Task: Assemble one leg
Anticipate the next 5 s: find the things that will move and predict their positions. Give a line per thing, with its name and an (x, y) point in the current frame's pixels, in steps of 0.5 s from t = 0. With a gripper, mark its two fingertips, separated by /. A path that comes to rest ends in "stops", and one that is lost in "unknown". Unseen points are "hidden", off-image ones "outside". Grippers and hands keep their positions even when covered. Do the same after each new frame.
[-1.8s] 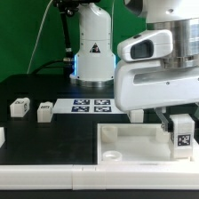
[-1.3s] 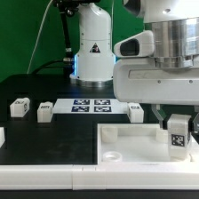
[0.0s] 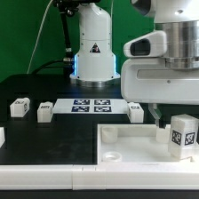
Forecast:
gripper: (166, 127)/outside (166, 132)/outside (174, 132)/(194, 127) (175, 131)/(192, 129) (173, 129)/(191, 132) (176, 128)/(190, 133) (168, 125)/outside (165, 129)/outside (162, 134)/(197, 128) (172, 132)/(188, 130) (172, 131)/(191, 132)

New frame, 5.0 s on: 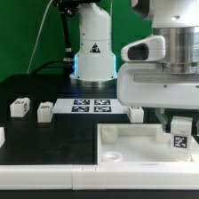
white square tabletop: (148, 146) (148, 146) (148, 146) (148, 146) (148, 146) (144, 145) (146, 146) stops
gripper: (172, 131)/(191, 132) (174, 130)/(191, 134) (166, 129)/outside (163, 128)/outside (160, 132)/(194, 125) (170, 130)/(185, 127) (172, 128)/(191, 129) (176, 126)/(192, 131) (177, 126)/(192, 132) (165, 125)/outside (164, 129)/outside

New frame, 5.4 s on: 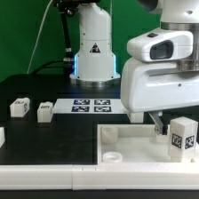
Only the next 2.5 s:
white table leg with tags: (183, 140) (182, 140) (180, 140) (176, 139) (174, 139) (175, 139)
white square tabletop: (148, 146) (148, 146) (145, 146) (141, 145) (137, 144) (140, 145)
gripper: (165, 132)/outside (171, 132)/(197, 126) (175, 130)/(193, 129) (174, 128)/(193, 130) (165, 125)/(182, 130) (153, 123)/(189, 134)

